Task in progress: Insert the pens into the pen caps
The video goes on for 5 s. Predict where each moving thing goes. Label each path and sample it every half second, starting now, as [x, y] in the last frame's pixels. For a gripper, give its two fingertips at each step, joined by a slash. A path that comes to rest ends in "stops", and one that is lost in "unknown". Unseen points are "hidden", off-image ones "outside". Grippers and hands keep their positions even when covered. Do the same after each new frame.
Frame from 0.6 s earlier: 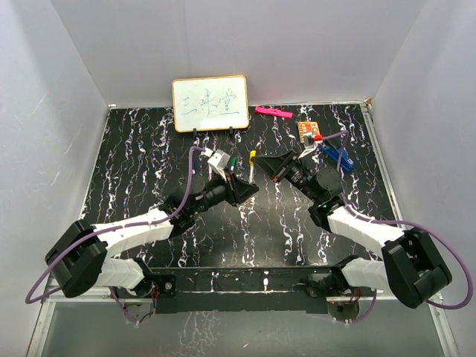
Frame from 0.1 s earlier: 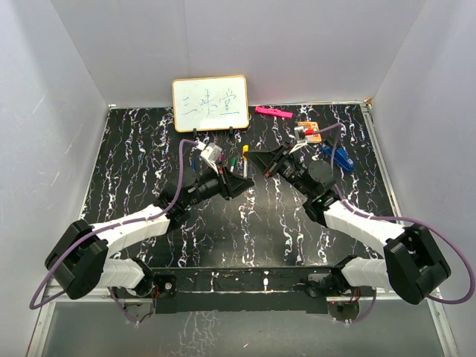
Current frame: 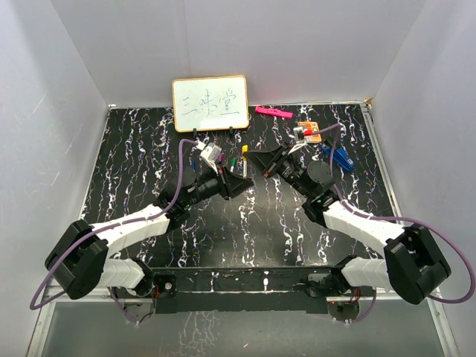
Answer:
white pen with yellow cap: [245, 164] [244, 162] [243, 161] [242, 161] [242, 172] [247, 175] stops
robot's left gripper: [251, 178]/[253, 179] [247, 180]/[249, 181] [236, 183]/[238, 184] [243, 174]/[246, 174] [241, 182]/[244, 182] [241, 183]/[246, 183] [242, 183]/[248, 183] [236, 173]/[243, 173] [180, 173]/[190, 171] [134, 188]/[149, 180] [123, 197]/[141, 186]
robot's right gripper: [244, 154]/[245, 154] [240, 155]/[241, 155] [249, 156]/[258, 155] [267, 148]/[282, 150] [269, 162]/[286, 167] [272, 166]/[289, 171] [273, 166]/[290, 171] [288, 161]/[308, 171] [332, 165]/[349, 181] [353, 171]/[367, 191] [352, 171]/[370, 196]

